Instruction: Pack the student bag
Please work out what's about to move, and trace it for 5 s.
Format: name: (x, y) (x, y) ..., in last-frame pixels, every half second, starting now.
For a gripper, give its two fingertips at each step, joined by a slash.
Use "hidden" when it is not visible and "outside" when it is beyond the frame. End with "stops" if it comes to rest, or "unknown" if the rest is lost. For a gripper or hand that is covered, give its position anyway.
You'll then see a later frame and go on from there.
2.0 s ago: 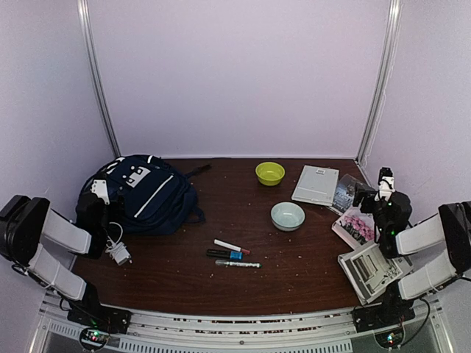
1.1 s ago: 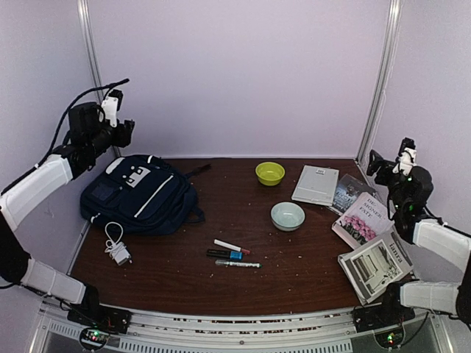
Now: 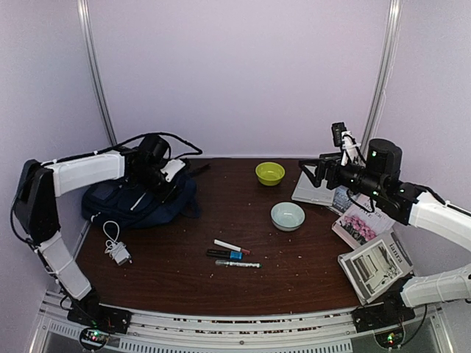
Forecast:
navy blue backpack: (140, 193) (174, 205) (196, 239) (197, 239) (196, 239) (195, 239) (207, 225) (214, 217) (212, 236) (216, 244) (208, 237)
robot's left gripper: (176, 197)/(176, 197) (206, 199)/(206, 200) (234, 240)/(230, 270) (155, 174)/(180, 180) (138, 204)/(163, 205) (139, 192)/(163, 192) (151, 166)/(172, 173) (156, 130)/(171, 147) (176, 148)/(176, 180) (189, 169)/(185, 199) (183, 193)/(183, 193)
robot's right gripper: (299, 163)/(318, 157) (301, 153)/(320, 148) (284, 166)/(304, 161) (254, 220)/(273, 215) (240, 233)/(253, 229) (241, 225)/(242, 225) (242, 196)/(243, 195) (245, 186)/(245, 184) (250, 205)/(250, 202) (249, 202)/(249, 199) (248, 174)/(248, 174)

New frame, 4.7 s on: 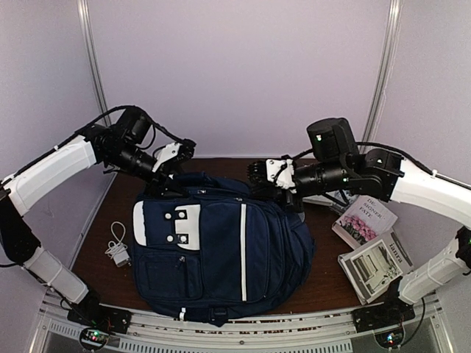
navy blue backpack: (219, 246) (199, 229) (177, 210) (168, 202) (176, 203) (181, 202) (185, 199) (186, 199) stops
black highlighter with blue cap: hidden hidden hidden (219, 242) (223, 242) (226, 242) stops
robot's left gripper: (191, 184)/(188, 197) (174, 182)/(174, 183) (152, 162)/(152, 162) (153, 160)/(154, 161) (164, 158)/(165, 159) (171, 158)/(172, 158) (175, 157)/(176, 157) (176, 158)/(177, 158) (173, 157)/(174, 157) (169, 159)/(169, 159) (166, 161)/(167, 162)
robot's right gripper: (249, 196)/(249, 194) (247, 169)/(247, 167) (201, 164)/(209, 157) (162, 163)/(170, 161) (175, 181)/(183, 181) (178, 170)/(189, 171) (185, 165)/(189, 165) (187, 160)/(195, 163) (195, 161)/(195, 161) (228, 162)/(228, 162) (261, 170)/(261, 170)

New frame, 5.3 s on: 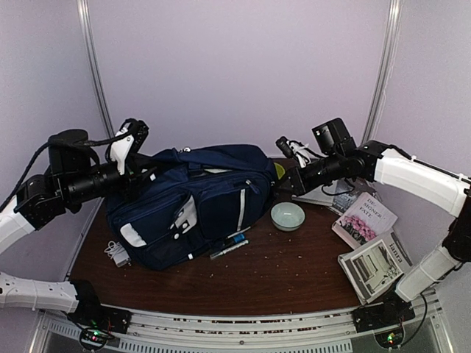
navy blue backpack: (188, 202) (179, 200) (177, 205) (178, 205) (180, 204) stops
robot's left gripper: (159, 161)/(159, 161) (142, 149)/(143, 150) (150, 161)/(150, 162) (153, 159)/(154, 160) (158, 158)/(159, 158) (159, 158)/(159, 159) (161, 157)/(161, 158) (159, 156)/(160, 157) (153, 154)/(154, 155) (157, 155)/(157, 156) (158, 155)/(159, 156)
robot's right gripper: (276, 188)/(276, 188) (285, 158)/(285, 158) (273, 167)/(274, 166) (258, 210)/(260, 208) (256, 220)/(258, 218) (257, 218)/(259, 216) (251, 218)/(253, 216) (257, 215)/(257, 215) (266, 160)/(266, 160) (264, 221)/(266, 218) (258, 220)/(259, 217)

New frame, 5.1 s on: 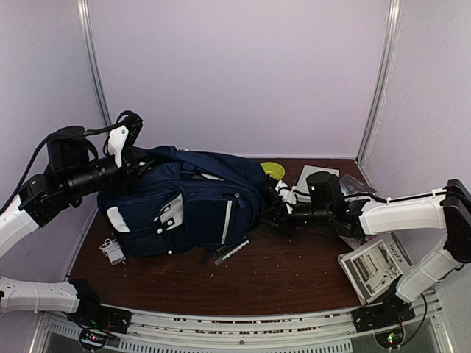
navy blue backpack: (182, 201) (182, 200) (183, 198) (183, 196) (184, 196) (184, 196) (185, 195) (190, 190) (217, 183) (226, 193) (224, 192)
robot's left gripper: (158, 155)/(159, 155) (160, 155)/(160, 156) (160, 154)/(161, 154) (161, 154)/(162, 154) (161, 153)/(161, 153) (160, 151)/(160, 152) (158, 151)/(158, 151) (142, 150)/(150, 159) (169, 181)/(179, 212) (158, 160)/(165, 208) (206, 135)/(227, 166)
robot's right gripper: (258, 219)/(259, 216) (259, 214)/(261, 210) (254, 213)/(257, 208) (254, 205)/(255, 204) (262, 200)/(262, 200) (275, 195)/(287, 182) (260, 190)/(267, 180) (264, 165)/(265, 164) (269, 117)/(270, 116) (252, 122)/(252, 121) (248, 118)/(249, 117)

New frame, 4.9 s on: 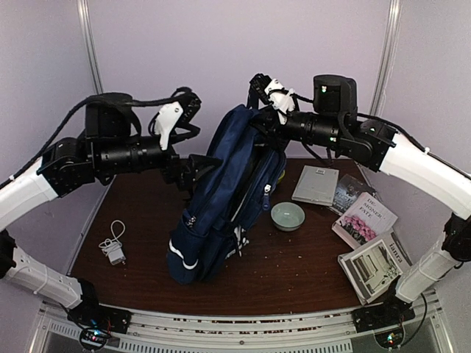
black highlighter with blue cap: hidden (230, 244) (230, 244) (230, 244) (230, 244) (230, 244) (230, 244) (230, 244) (230, 244) (230, 244) (240, 244)
robot's left gripper: (199, 131)/(220, 162) (215, 133)/(234, 165) (211, 141)/(227, 164) (218, 165)/(219, 167) (218, 165)/(219, 168) (219, 166)/(221, 169) (219, 166)/(221, 169) (217, 166)/(219, 169) (215, 167)/(217, 169) (215, 166)/(217, 169) (196, 167)/(198, 170)
robot's right gripper: (247, 118)/(248, 117) (247, 113)/(248, 112) (243, 118)/(244, 117) (279, 146)/(284, 134) (294, 151)/(295, 155) (282, 144)/(282, 149) (275, 149)/(276, 154) (277, 142)/(278, 146) (271, 144)/(272, 149) (269, 144)/(269, 144) (293, 141)/(293, 141)

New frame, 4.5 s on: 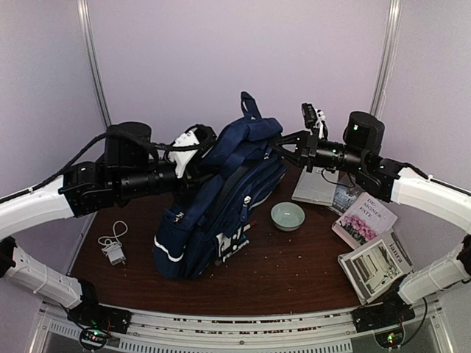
navy blue backpack: (219, 196) (215, 190) (212, 184) (208, 182) (206, 184) (204, 186) (194, 187) (186, 187) (171, 182) (159, 186) (166, 202)
white marker with red cap: (242, 229) hidden hidden (250, 232) stops
black highlighter with blue cap: (230, 244) (241, 244) (251, 244) (257, 243) stops
white pen with clear cap: (232, 252) (236, 256) (241, 260) (247, 266) (250, 269) stops
robot's left gripper: (215, 166)/(217, 169) (195, 168)/(197, 170) (164, 156)/(176, 166) (139, 139)/(163, 161) (177, 87)/(203, 113) (204, 116)/(213, 130) (173, 125)/(175, 128) (163, 125)/(166, 128) (141, 114)/(145, 116) (97, 137)/(100, 136) (101, 196)/(103, 194)
robot's right gripper: (269, 144)/(269, 144) (292, 141)/(292, 142) (265, 109)/(266, 110) (246, 101)/(247, 101) (238, 103)/(239, 103) (238, 105)/(238, 106) (270, 134)/(270, 134) (262, 146)/(262, 147) (274, 146)/(287, 149) (270, 162)/(285, 160) (266, 193)/(280, 189)

